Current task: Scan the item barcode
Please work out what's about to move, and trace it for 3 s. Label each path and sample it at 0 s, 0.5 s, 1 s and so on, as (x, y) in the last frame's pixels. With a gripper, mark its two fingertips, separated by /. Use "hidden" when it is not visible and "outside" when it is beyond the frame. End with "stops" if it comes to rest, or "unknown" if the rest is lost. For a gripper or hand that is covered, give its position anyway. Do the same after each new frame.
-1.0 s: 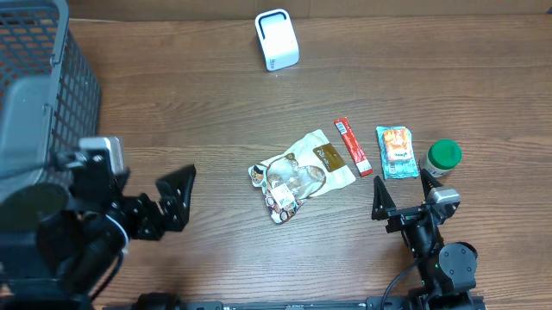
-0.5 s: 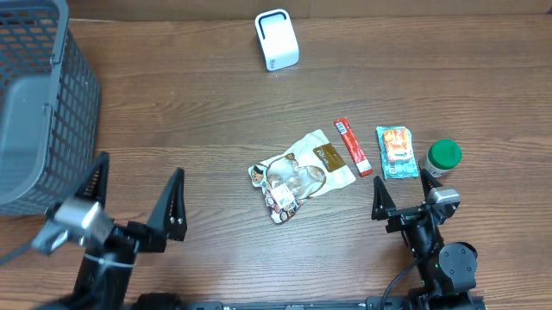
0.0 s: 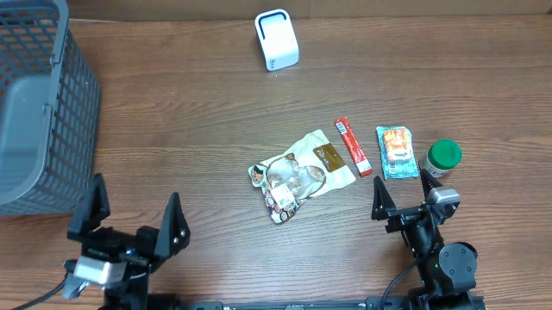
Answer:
robot's left gripper: (102, 174)/(168, 189) (133, 168)/(182, 170) (145, 178)/(191, 180) stops

